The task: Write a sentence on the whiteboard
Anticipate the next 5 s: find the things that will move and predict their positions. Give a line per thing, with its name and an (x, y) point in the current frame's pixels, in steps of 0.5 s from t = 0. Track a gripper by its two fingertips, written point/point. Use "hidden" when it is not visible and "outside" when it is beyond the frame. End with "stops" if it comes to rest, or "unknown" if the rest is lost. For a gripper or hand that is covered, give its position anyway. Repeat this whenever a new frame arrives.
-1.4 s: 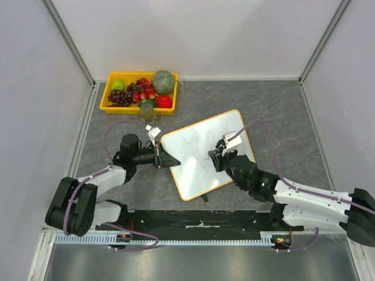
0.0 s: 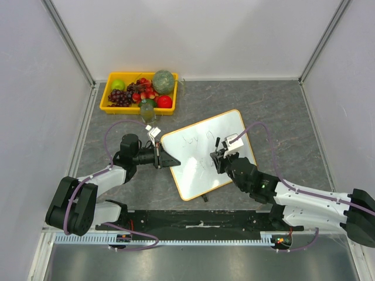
white marker with black cap: (215, 152) (213, 150) (211, 148) (209, 141) (206, 138) (207, 146) (211, 150) (214, 147) (219, 143) (220, 148) (216, 153)
robot's left gripper: (179, 162)/(179, 162) (173, 160)/(179, 161) (161, 148)/(171, 152) (208, 161)/(208, 162) (201, 159)/(201, 159) (202, 170)/(202, 170) (204, 172)/(204, 172) (202, 167)/(204, 176) (167, 162)/(181, 164) (171, 162)/(180, 163) (181, 161)/(181, 161)
robot's right gripper: (212, 153)/(213, 152) (212, 150)/(213, 149) (208, 147)/(210, 146) (204, 148)/(205, 147) (208, 136)/(220, 126) (209, 159)/(205, 147) (207, 160)/(205, 154) (205, 158)/(205, 158) (216, 145)/(216, 145) (218, 147)/(218, 147) (212, 155)/(212, 155)

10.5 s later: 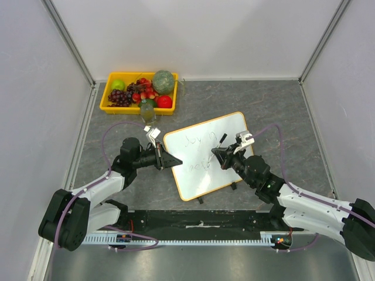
white marker with black cap: (217, 148) (219, 145) (219, 150) (223, 145) (226, 142) (224, 141) (219, 136) (212, 132) (203, 134) (203, 140) (208, 144)
robot's left gripper: (181, 161)/(181, 161) (181, 161)/(181, 161) (181, 161)/(181, 161) (181, 161)/(181, 161) (162, 160)/(173, 161) (164, 148)/(176, 152) (210, 154)/(217, 161) (215, 157)/(215, 157) (201, 157)/(202, 157) (197, 164)/(197, 164) (204, 172)/(204, 172)
robot's right gripper: (215, 148)/(215, 148) (216, 145)/(216, 145) (217, 150)/(217, 150) (221, 150)/(221, 150) (224, 142)/(224, 142) (220, 145)/(220, 145) (214, 138)/(214, 138) (213, 138)/(216, 137) (213, 139)/(220, 129) (215, 148)/(215, 134) (215, 151)/(210, 139)

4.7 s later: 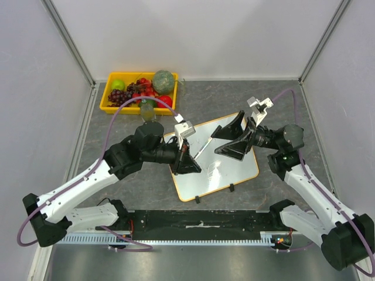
white marker with black cap: (207, 143) (209, 144) (211, 145) (213, 146) (229, 144) (228, 149) (226, 153) (224, 155) (222, 158) stops
robot's left gripper: (201, 169)/(201, 169) (205, 173)/(205, 173) (205, 175)/(205, 175) (179, 154)/(193, 163) (163, 161)/(176, 160) (180, 157)/(182, 157) (182, 156)/(182, 156) (179, 158)/(179, 158) stops
robot's right gripper: (216, 149)/(213, 134) (212, 156)/(208, 146) (207, 153)/(207, 151) (210, 142)/(210, 141) (227, 140)/(228, 139) (224, 148)/(225, 147) (227, 147)/(228, 146) (221, 153)/(222, 153) (217, 156)/(218, 155) stops

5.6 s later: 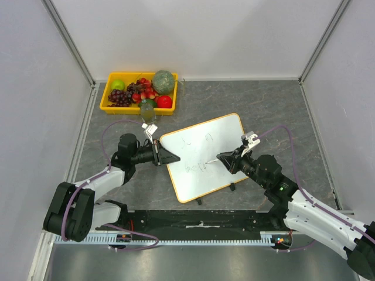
white marker with black cap: (221, 157) (222, 159) (224, 159) (227, 154) (225, 154) (224, 156) (225, 156) (225, 154) (225, 155) (224, 159) (229, 160)

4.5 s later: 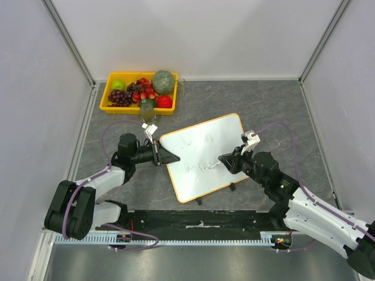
white marker with black cap: (224, 160) (229, 160) (230, 160) (226, 158) (224, 158) (224, 159) (224, 158) (222, 152) stops
robot's left gripper: (178, 158)/(178, 158) (178, 158)/(178, 158) (177, 159)/(177, 159) (167, 162)/(175, 162) (170, 174)/(176, 174) (181, 172)/(181, 172) (178, 172)/(178, 172) stops
robot's right gripper: (221, 157)/(222, 156) (224, 159)/(225, 159) (224, 155)/(225, 155) (220, 154)/(221, 153) (218, 155)/(219, 154) (218, 155)/(219, 154) (219, 154)/(220, 153) (217, 148)/(218, 147) (214, 146)/(215, 145) (216, 149)/(217, 148) (216, 148)/(217, 147)

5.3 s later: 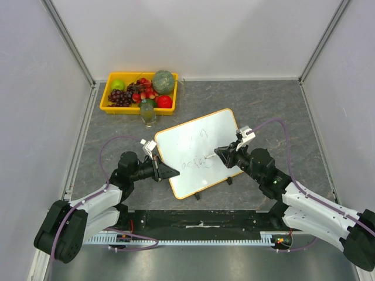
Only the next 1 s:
white marker with black cap: (220, 152) (219, 156) (219, 160)
robot's right gripper: (216, 149)/(218, 148) (216, 155)/(217, 154) (214, 157)/(215, 156)

